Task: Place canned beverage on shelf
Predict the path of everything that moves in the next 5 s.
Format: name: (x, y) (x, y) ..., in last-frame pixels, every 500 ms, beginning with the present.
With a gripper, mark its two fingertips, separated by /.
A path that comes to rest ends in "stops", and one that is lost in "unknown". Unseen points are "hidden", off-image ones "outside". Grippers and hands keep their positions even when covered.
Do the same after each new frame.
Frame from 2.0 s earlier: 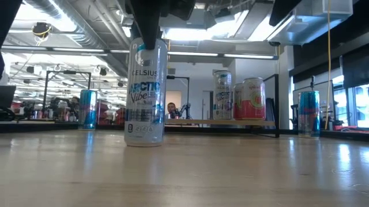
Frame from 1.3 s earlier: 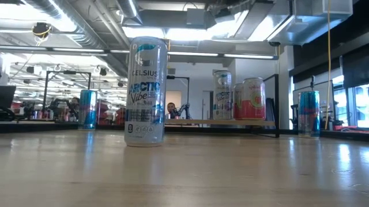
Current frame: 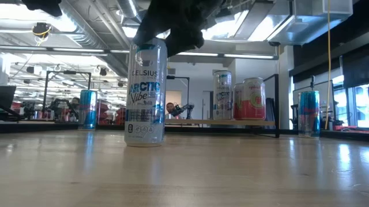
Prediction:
white Celsius can: (146, 91) (155, 84) (199, 59) (214, 64) (219, 77) (224, 90) (225, 93) stops
robot's right gripper: (135, 38)/(154, 55) (145, 44)/(155, 53) (190, 12)/(195, 20) (219, 38)/(225, 40) (221, 63)/(227, 65) (221, 68)/(227, 70) (216, 53)/(227, 57) (261, 38)/(271, 43) (296, 75)/(311, 71) (307, 92)/(321, 87) (305, 103)/(318, 100)

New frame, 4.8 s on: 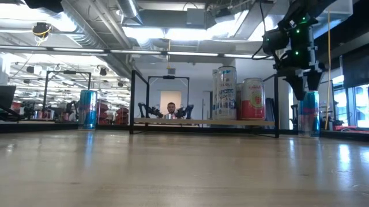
blue Red Bull can: (309, 114) (306, 111) (306, 87) (289, 70) (249, 71) (218, 76) (221, 94) (220, 102) (217, 104) (214, 106) (214, 106)
robot's left gripper: (60, 13)/outside (62, 8)/outside (62, 8)/outside (63, 9)/outside (63, 9)/outside (63, 8)/outside (69, 8)/outside (70, 7)/outside (71, 6)/outside (102, 1)/outside (189, 19)/outside
robot's right gripper: (301, 97)/(314, 94) (306, 99)/(315, 97) (309, 72)/(317, 76) (293, 53)/(299, 61) (254, 54)/(259, 64) (218, 53)/(225, 62) (225, 81)/(232, 85) (220, 83)/(228, 88) (212, 80)/(223, 88) (242, 16)/(243, 33) (305, 16)/(294, 41)

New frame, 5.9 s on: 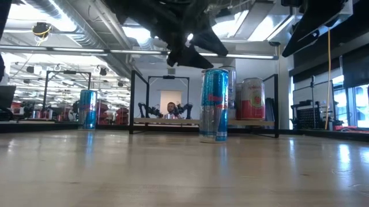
blue Red Bull can: (214, 106) (214, 106) (214, 106) (212, 105) (204, 58) (193, 71) (199, 91) (199, 96) stops
robot's left gripper: (214, 66)/(226, 53) (213, 70)/(226, 57) (215, 83)/(229, 75) (211, 90)/(220, 85) (203, 44)/(210, 38) (194, 61)/(198, 56) (200, 80)/(204, 77) (201, 85)/(205, 80) (201, 85)/(207, 80) (190, 51)/(197, 44) (109, 53)/(125, 52)
robot's right gripper: (294, 37)/(287, 51) (289, 36)/(282, 51) (290, 34)/(282, 50) (283, 31)/(277, 47) (283, 35)/(278, 50) (279, 49)/(277, 60) (272, 57)/(273, 65) (272, 58)/(274, 66) (275, 59)/(275, 67) (276, 58)/(276, 67) (273, 56)/(273, 66)

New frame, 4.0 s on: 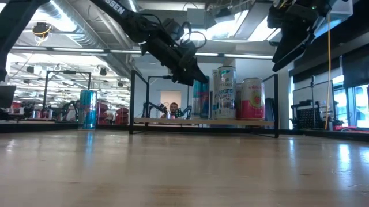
blue Red Bull can: (88, 110) (88, 110) (88, 110) (88, 110) (88, 109) (88, 108) (88, 103) (92, 74) (148, 32) (224, 0) (222, 7)
robot's left gripper: (201, 85)/(207, 80) (190, 51)/(197, 44) (109, 53)/(125, 52) (83, 78)/(102, 79) (83, 90)/(101, 92) (82, 99)/(99, 102) (86, 92)/(96, 94) (87, 67)/(98, 63) (139, 32)/(148, 17) outside (212, 0)/outside
robot's right gripper: (275, 59)/(275, 67) (276, 58)/(276, 67) (273, 56)/(273, 66) (272, 55)/(273, 65) (272, 55)/(272, 65) (272, 55)/(272, 65) (272, 55)/(272, 65) (265, 48)/(265, 60) (263, 45)/(262, 56) (241, 29)/(242, 33) (236, 25)/(236, 26)

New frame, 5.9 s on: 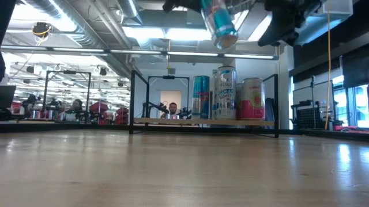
blue Red Bull can: (219, 20) (212, 49) (205, 78) (202, 92) (201, 94) stops
robot's left gripper: (209, 13)/outside (199, 51)/(212, 46) (198, 74)/(211, 73) (198, 82)/(211, 81) (197, 82)/(210, 82) (195, 83)/(213, 82) (190, 44)/(207, 37) (191, 28)/(204, 19) (193, 23)/(206, 11) (193, 21)/(206, 9) (193, 20)/(206, 8)
robot's right gripper: (260, 40)/(260, 40) (271, 47)/(271, 48) (271, 48)/(272, 48) (272, 53)/(272, 54) (272, 54)/(272, 54) (272, 54)/(272, 54) (268, 48)/(268, 49) (338, 37)/(338, 38) outside outside outside

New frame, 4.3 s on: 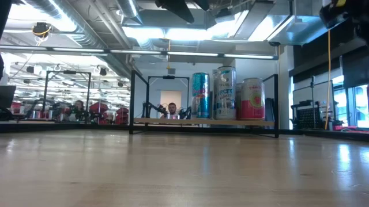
red Coca-Cola can: hidden hidden (355, 97) (305, 80) (242, 82) (227, 101) (220, 104) (217, 104) (214, 106) stops
robot's left gripper: (193, 22)/(206, 10) (193, 20)/(206, 7) (188, 20)/(199, 8) (167, 2)/outside (131, 16)/outside (135, 25)/(132, 1) (133, 28)/(130, 5) (133, 28)/(130, 5) (133, 28)/(129, 5) (148, 20)/outside (186, 30)/(191, 3)
robot's right gripper: outside outside outside (319, 52)/(308, 62) (246, 65)/(244, 70) (235, 89)/(233, 91) (226, 87)/(225, 91) (224, 87)/(224, 91) (223, 86)/(224, 92) (261, 12)/(250, 29) (339, 19)/(319, 39)

